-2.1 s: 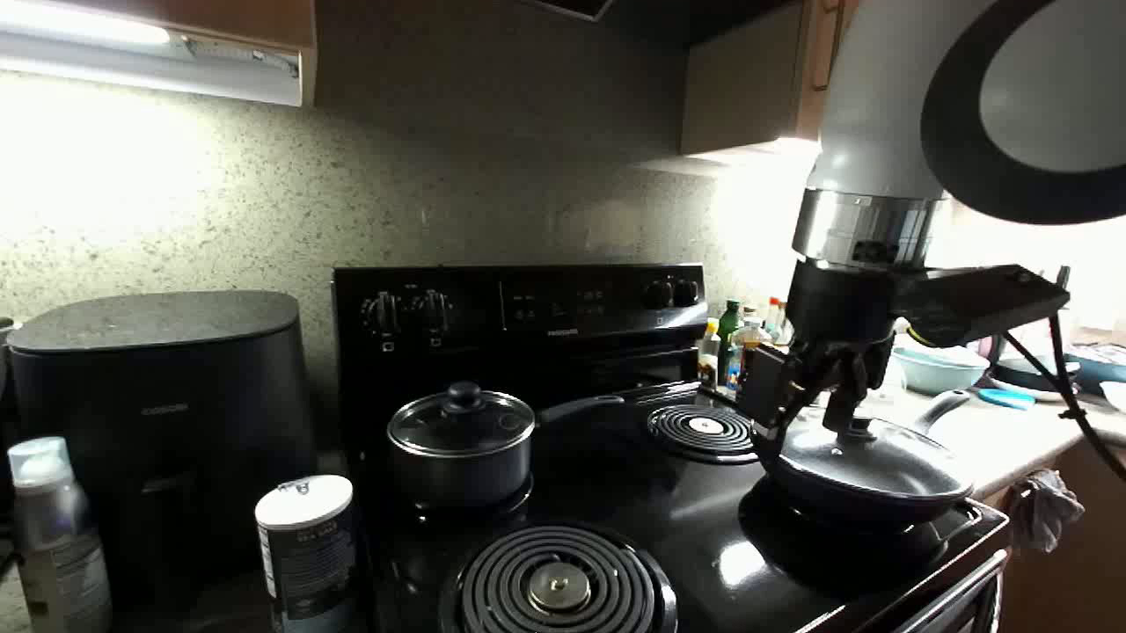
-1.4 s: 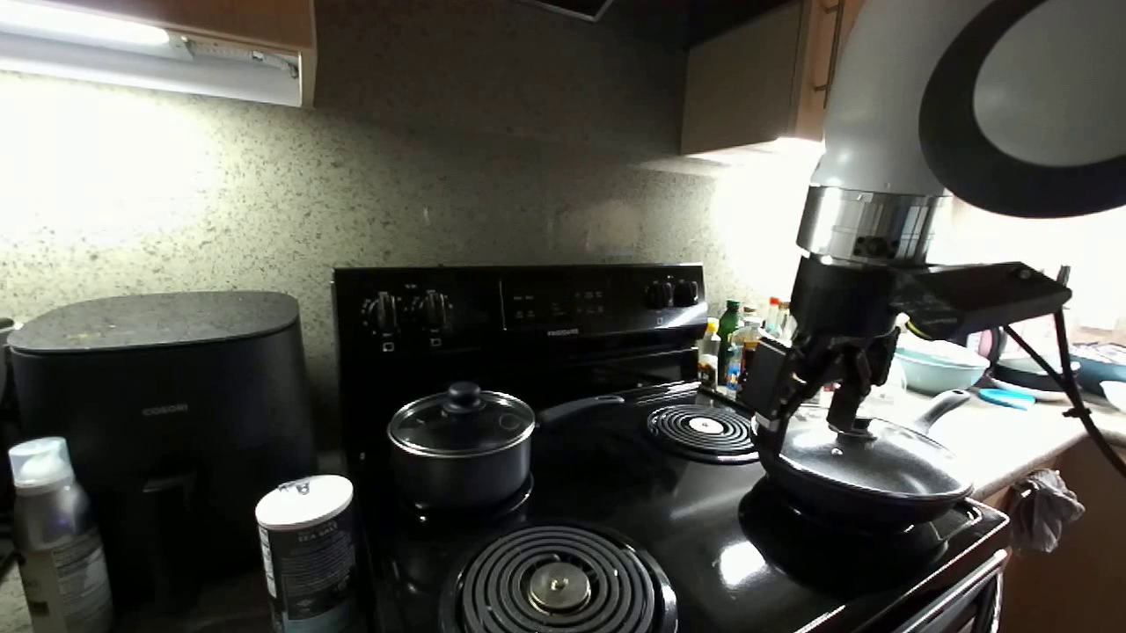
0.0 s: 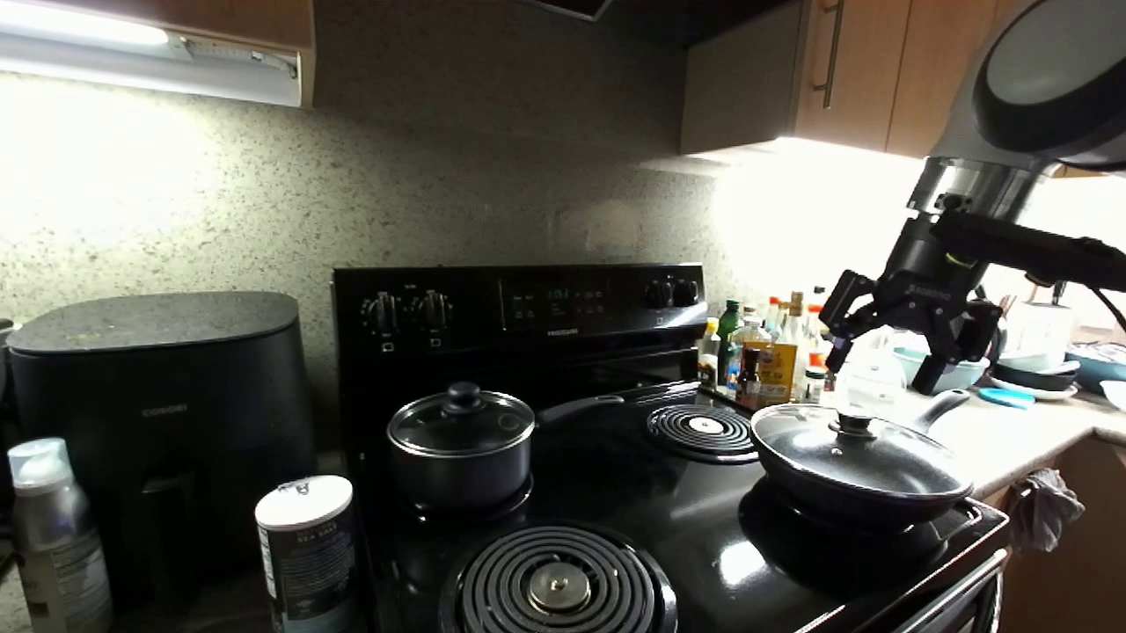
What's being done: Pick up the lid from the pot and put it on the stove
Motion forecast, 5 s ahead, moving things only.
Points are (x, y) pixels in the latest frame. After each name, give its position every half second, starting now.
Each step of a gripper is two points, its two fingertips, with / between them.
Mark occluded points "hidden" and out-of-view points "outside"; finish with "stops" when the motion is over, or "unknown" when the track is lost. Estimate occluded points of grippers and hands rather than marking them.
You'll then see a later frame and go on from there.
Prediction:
gripper: (918, 391)/(836, 372) (940, 386)/(859, 356) (918, 379)/(842, 350) (891, 381)/(823, 354) (909, 393)/(837, 371) (920, 401)/(847, 382) (907, 408)/(835, 394) (904, 423)/(832, 410) (899, 431)/(828, 419) (875, 430)/(826, 423) (874, 430)/(826, 423)

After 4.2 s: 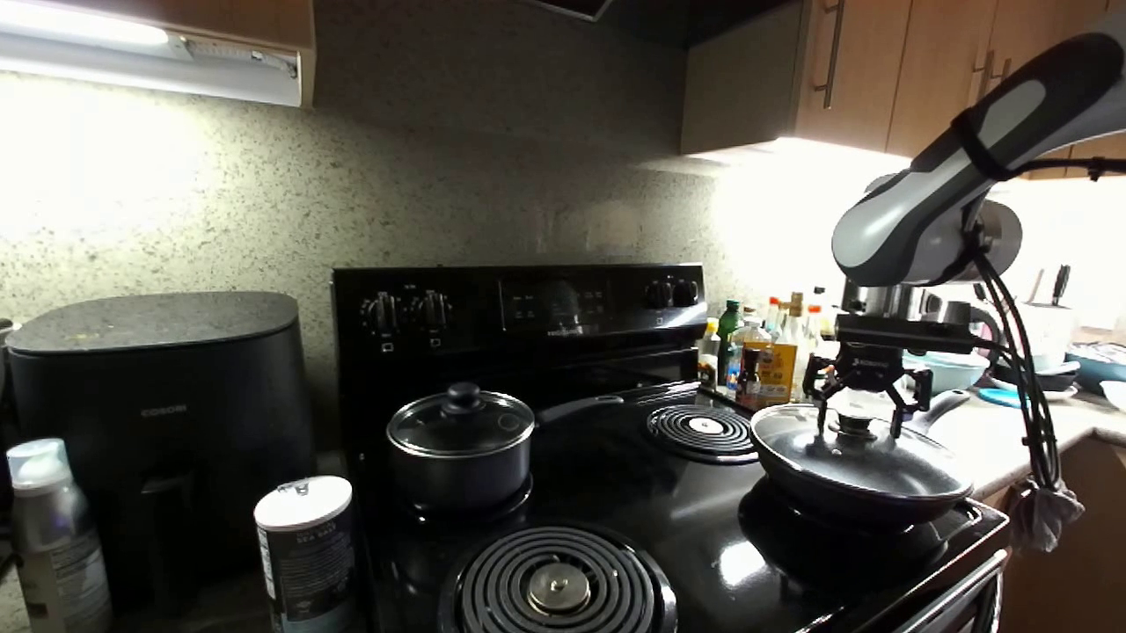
large glass lid: (860, 448) (860, 448) (859, 448) (859, 448) (855, 448) (855, 448) (855, 443) (855, 437) (855, 431) (853, 418) (850, 448)
gripper: (893, 436)/(824, 425) (874, 430)/(826, 423) (875, 429)/(826, 423) (882, 420)/(815, 411) (867, 423)/(828, 417) (866, 422)/(830, 417) (878, 411)/(840, 405) (879, 428)/(841, 422) (868, 405)/(832, 398) (868, 389)/(831, 382) (856, 419)/(819, 417)

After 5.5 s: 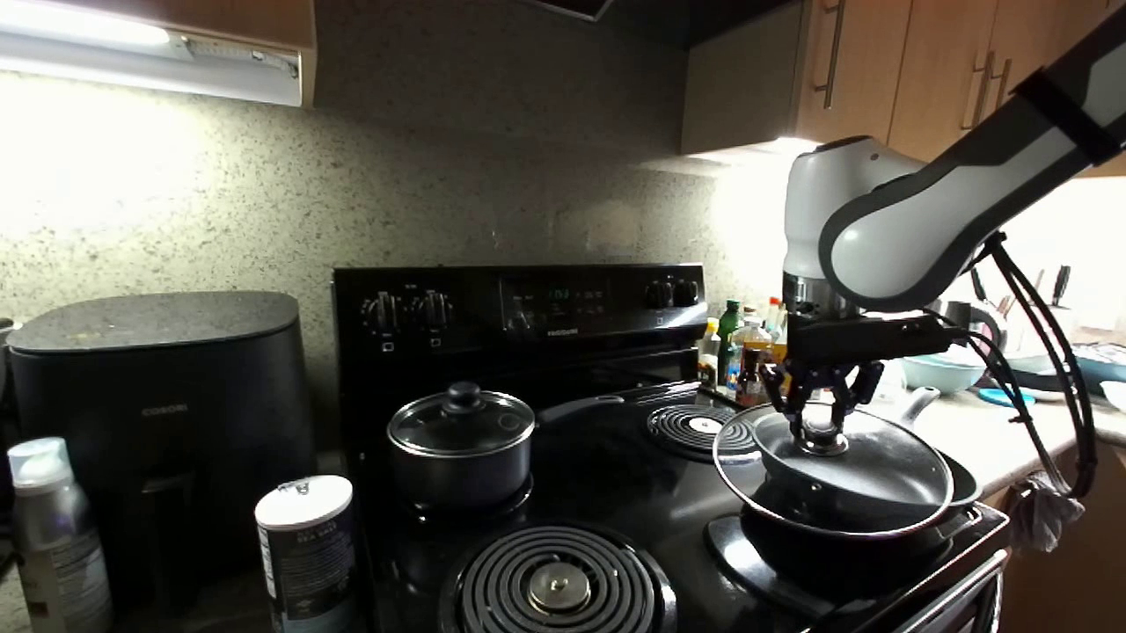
large glass lid: (832, 468) (828, 469) (817, 468) (811, 494) (806, 508) (778, 535) (769, 536) (762, 536) (744, 527) (713, 552) (706, 560)
gripper: (834, 430)/(798, 434) (829, 430)/(793, 433) (821, 424)/(785, 428) (808, 447)/(772, 455) (803, 456)/(768, 466) (767, 470)/(733, 488) (754, 476)/(721, 496) (752, 474)/(719, 493) (737, 461)/(702, 479) (702, 492)/(671, 514) (696, 504)/(668, 523)

